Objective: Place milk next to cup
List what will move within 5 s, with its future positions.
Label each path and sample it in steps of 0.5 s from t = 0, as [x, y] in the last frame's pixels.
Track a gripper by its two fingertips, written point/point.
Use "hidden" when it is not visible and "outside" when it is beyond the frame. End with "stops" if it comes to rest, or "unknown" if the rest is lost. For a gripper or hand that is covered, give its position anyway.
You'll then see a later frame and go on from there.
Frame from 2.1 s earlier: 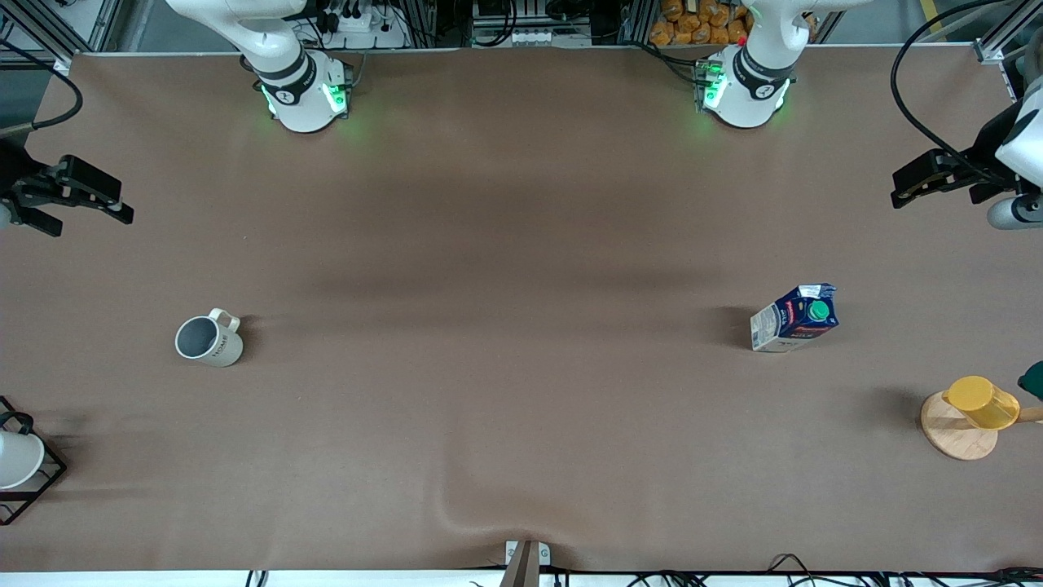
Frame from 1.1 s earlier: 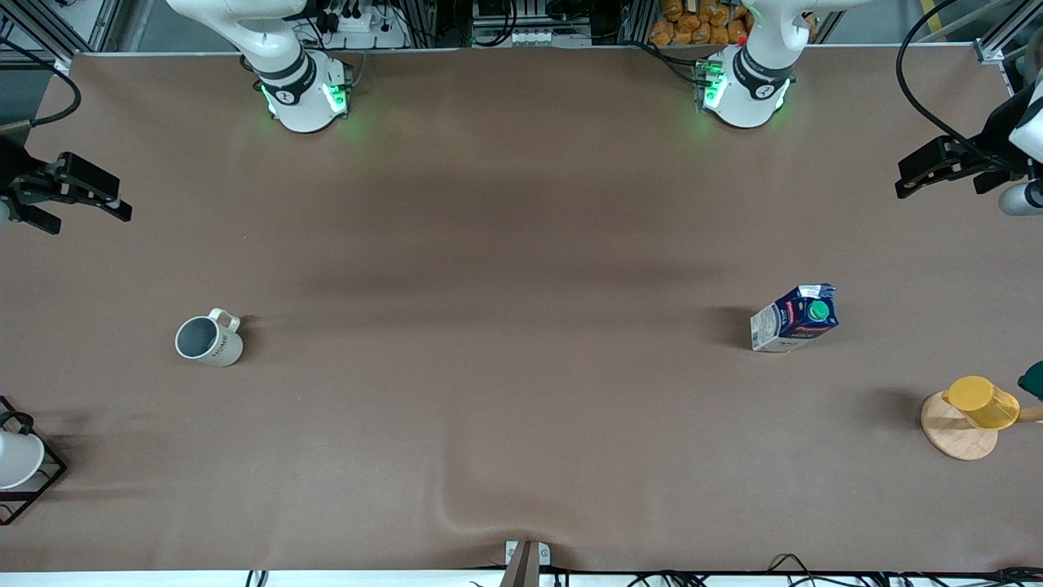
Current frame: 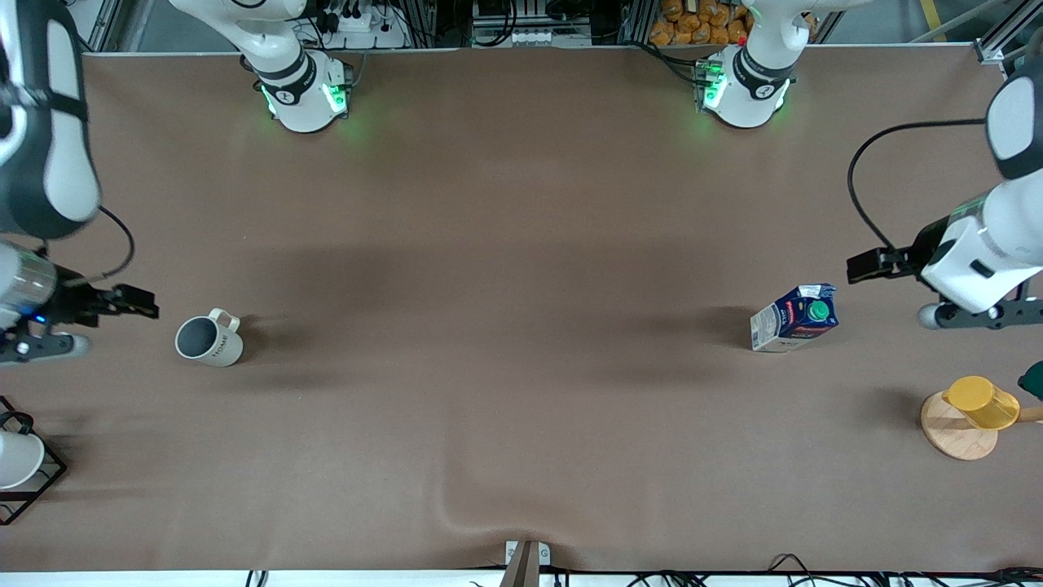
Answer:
white mug: [209, 338] [209, 338] [209, 338] [210, 337] [222, 333] [271, 329] [373, 310] [474, 303] [504, 309] [525, 313] [525, 313]
blue and white milk carton: [794, 318] [794, 318] [794, 318] [794, 318] [794, 318] [795, 318] [801, 319] [805, 302] [796, 286] [787, 274] [783, 267]
robot's left gripper: [852, 278]/[914, 274] [824, 300]/[879, 297] [806, 310]/[858, 307] [793, 314]/[843, 312] [792, 313]/[840, 310] [803, 312]/[827, 310] [816, 312]/[837, 311] [818, 291]/[842, 291] [812, 269]/[836, 270] [799, 262]/[824, 264] [796, 254]/[820, 256]
robot's right gripper: [96, 319]/[152, 312] [135, 335]/[182, 327] [154, 349]/[184, 343] [179, 348]/[188, 346] [193, 339]/[195, 339] [243, 332]/[245, 332] [348, 303]/[350, 303] [452, 291]/[453, 292] [490, 296]/[492, 297] [506, 297]/[510, 301] [478, 289]/[504, 318]

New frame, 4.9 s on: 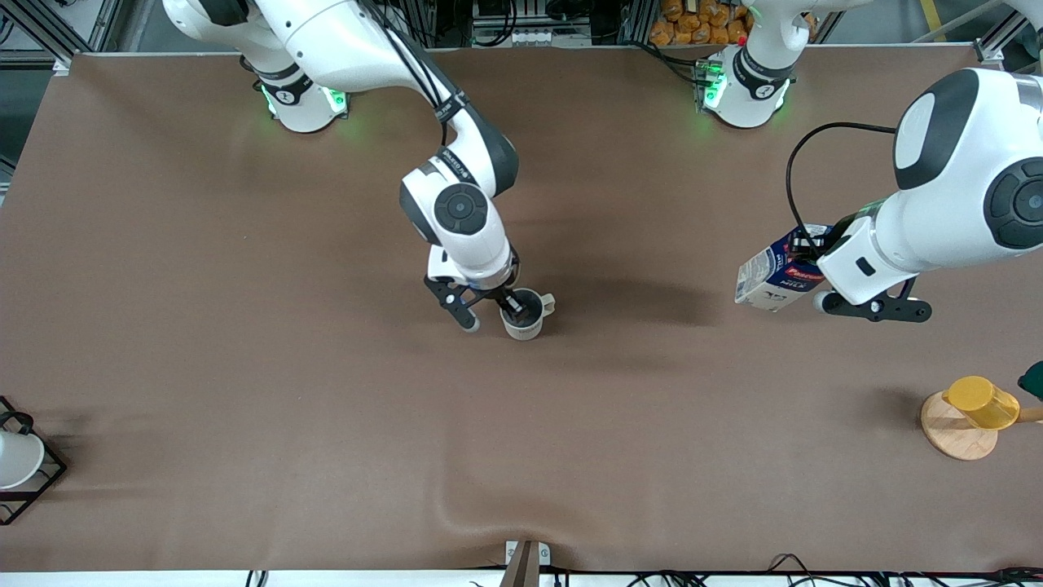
blue and white milk carton: [784, 269] [781, 263] [729, 237] [647, 224] [592, 230] hidden hidden [525, 254] stops
robot's left gripper: [796, 255]/[820, 257] [793, 249]/[817, 252] [748, 222]/[773, 223] [649, 208]/[672, 207] [553, 218]/[574, 215] [520, 235]/[540, 232] [518, 242]/[537, 241] [512, 244]/[542, 242] [500, 231]/[552, 228] [669, 227]/[730, 211] [809, 238]/[873, 222]
robot's right gripper: [493, 294]/[513, 315] [435, 281]/[472, 311] [320, 303]/[365, 324] [201, 321]/[250, 328] [120, 320]/[173, 321] [56, 293]/[114, 291] [82, 241]/[142, 236] [99, 250]/[156, 246] [73, 250]/[138, 248] [70, 250]/[140, 248] [54, 249]/[124, 250]

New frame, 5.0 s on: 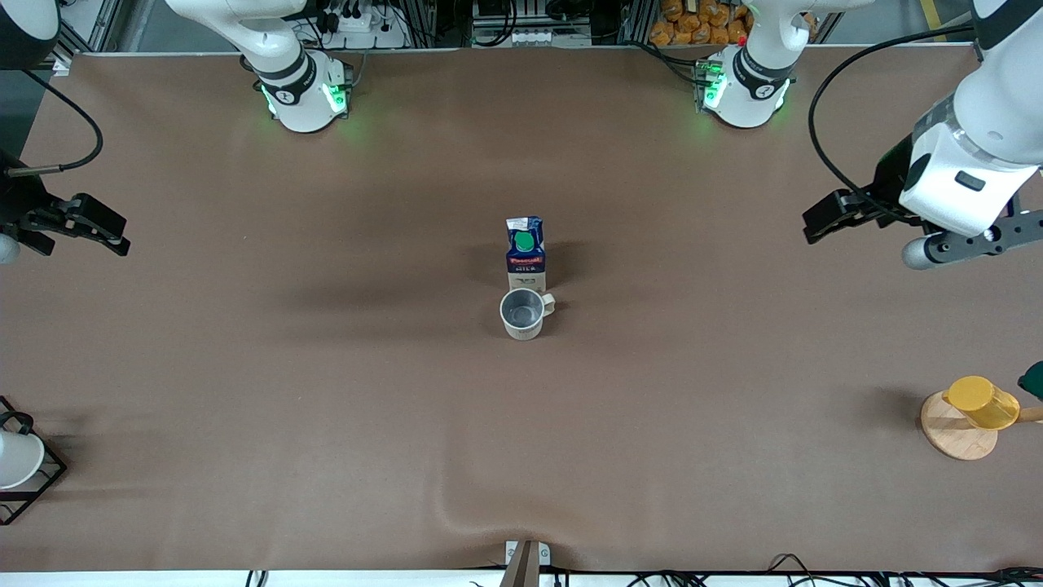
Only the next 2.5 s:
robot's left gripper: [809, 238]/[873, 222] [856, 220]/[926, 209] [907, 198]/[980, 191] [912, 195]/[986, 188] [911, 191]/[985, 185] [904, 187]/[977, 181]

